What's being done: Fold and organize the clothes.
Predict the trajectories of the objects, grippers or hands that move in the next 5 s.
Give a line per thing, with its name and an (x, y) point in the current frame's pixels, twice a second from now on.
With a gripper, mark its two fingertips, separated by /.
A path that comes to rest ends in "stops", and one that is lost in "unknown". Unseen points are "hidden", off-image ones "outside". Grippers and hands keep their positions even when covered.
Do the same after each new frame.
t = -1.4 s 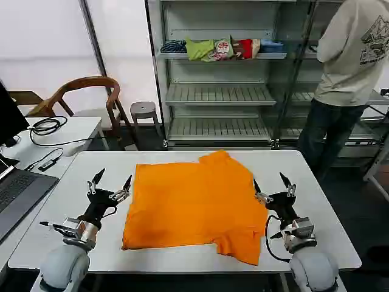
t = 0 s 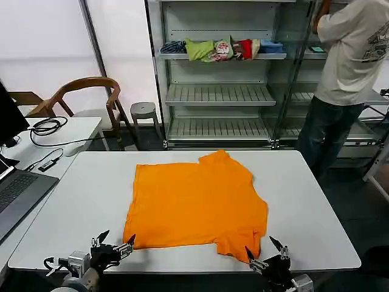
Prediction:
orange T-shirt: (199, 206) (199, 206) (199, 206) (199, 205) (199, 203) (199, 200) (198, 195) (198, 193) (198, 191) stops
robot's left gripper: (112, 232)/(134, 235) (110, 238)/(132, 240) (120, 241)/(121, 241) (124, 243)/(125, 243) (125, 236)/(125, 236) (127, 219)/(128, 219) (132, 204)/(132, 204) (135, 197)/(135, 197) (136, 196)/(136, 196) stops
robot's right gripper: (244, 248)/(265, 239) (244, 254)/(264, 245) (252, 253)/(252, 253) (250, 254)/(250, 254) (252, 241)/(252, 241) (250, 216)/(250, 216) (244, 199)/(244, 199) (241, 193)/(241, 193) (241, 191)/(241, 191) (241, 188)/(241, 188) (240, 184)/(240, 184)

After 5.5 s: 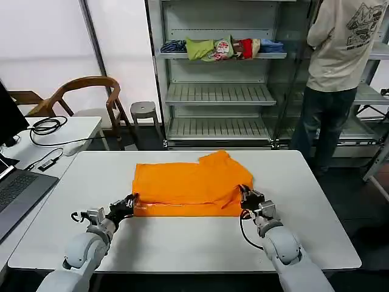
orange T-shirt: (198, 189) (198, 189) (198, 189) (198, 189) (197, 188) (196, 188) (196, 188) (196, 189) (195, 199) (193, 209) (193, 218)
robot's left gripper: (127, 194)/(145, 195) (120, 191)/(138, 192) (123, 200)/(142, 202) (121, 206)/(140, 208) (123, 208)/(138, 209) (130, 211)/(130, 211) (132, 212)/(132, 212) (132, 214)/(133, 214) (129, 225)/(130, 225) (122, 234)/(123, 235) (120, 244)/(121, 245)
robot's right gripper: (232, 186)/(250, 180) (240, 186)/(259, 181) (248, 200)/(267, 195) (253, 207)/(272, 203) (250, 207)/(269, 204) (257, 207)/(257, 207) (256, 207)/(256, 207) (259, 209)/(259, 209) (260, 219)/(260, 219) (264, 232)/(264, 232) (264, 241)/(264, 241)

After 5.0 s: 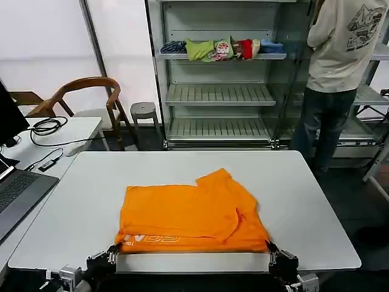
robot's left gripper: (120, 244)/(121, 245) (110, 246)/(131, 250) (104, 234)/(126, 238) (107, 210)/(128, 213) (111, 193)/(130, 196) (119, 189)/(137, 191) (121, 187)/(138, 189) (129, 190)/(129, 190) stops
robot's right gripper: (264, 241)/(264, 241) (251, 246)/(273, 240) (253, 230)/(276, 223) (239, 200)/(260, 195) (230, 176)/(249, 172) (220, 168)/(238, 165) (213, 168)/(230, 165) (220, 169)/(220, 169) (219, 171)/(219, 171) (219, 171)/(219, 171) (223, 169)/(223, 169)

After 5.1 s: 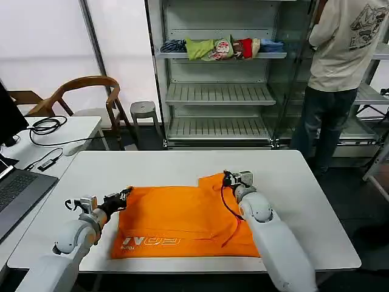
orange T-shirt: (193, 220) (192, 221) (192, 224) (192, 227) (192, 229) stops
robot's left gripper: (131, 189)/(132, 189) (129, 193)/(130, 193) (128, 198)/(129, 198) (125, 201)/(126, 201) (124, 208)/(125, 208) (125, 211)/(125, 211) (125, 212)/(125, 212) (123, 213)/(124, 214) (123, 217)/(128, 217) (114, 214)/(133, 217) (113, 213)/(133, 215)
robot's right gripper: (225, 170)/(225, 170) (229, 175)/(229, 175) (234, 182)/(234, 182) (235, 188)/(235, 188) (237, 193)/(237, 193) (239, 198)/(239, 198) (239, 203)/(239, 203) (241, 209)/(241, 209) (242, 213)/(242, 213) (233, 221)/(254, 217) (248, 215)/(269, 211)

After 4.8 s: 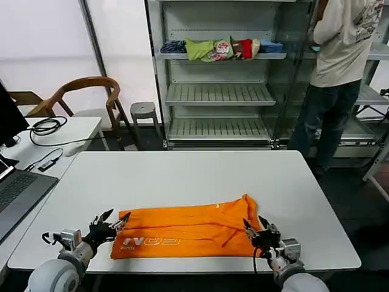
orange T-shirt: (192, 231) (192, 231) (192, 231) (192, 231) (191, 231) (189, 230) (162, 227) (134, 224) (143, 224) (153, 224) (157, 224)
robot's left gripper: (112, 211)/(131, 214) (114, 216)/(134, 217) (110, 222)/(132, 220) (121, 223)/(125, 223) (125, 226)/(126, 226) (126, 224)/(127, 224) (103, 215)/(103, 215) (63, 199)/(64, 199) (102, 193)/(103, 193) (143, 199)/(144, 199) (160, 200)/(161, 200)
robot's right gripper: (241, 217)/(262, 213) (258, 216)/(280, 213) (262, 219)/(285, 216) (264, 218)/(287, 214) (264, 218)/(286, 215) (261, 219)/(284, 215) (259, 220)/(281, 216) (259, 219)/(282, 214) (267, 219)/(290, 215) (271, 221)/(294, 217) (272, 220)/(296, 216)

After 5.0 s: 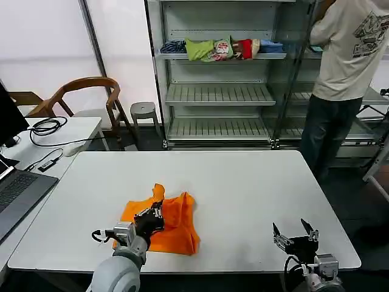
orange T-shirt: (157, 224) (159, 226) (160, 226) (160, 226) (160, 226) (160, 226) (160, 226) (161, 226) (162, 226) (142, 223) (111, 219)
robot's left gripper: (160, 200)/(161, 200) (168, 204)/(189, 204) (155, 187)/(177, 187) (115, 199)/(137, 198) (118, 211)/(139, 210) (122, 216)/(143, 215) (122, 219)/(142, 218) (134, 221)/(134, 221) (138, 222)/(139, 222) (128, 215)/(129, 215) (83, 207)/(83, 207)
robot's right gripper: (272, 220)/(296, 216) (272, 218)/(296, 214) (268, 215)/(292, 211) (266, 214)/(290, 210) (269, 216)/(293, 211) (269, 216)/(293, 212) (269, 217)/(293, 213) (269, 217)/(292, 213) (267, 217)/(291, 213) (264, 216)/(288, 211) (261, 212)/(283, 207)

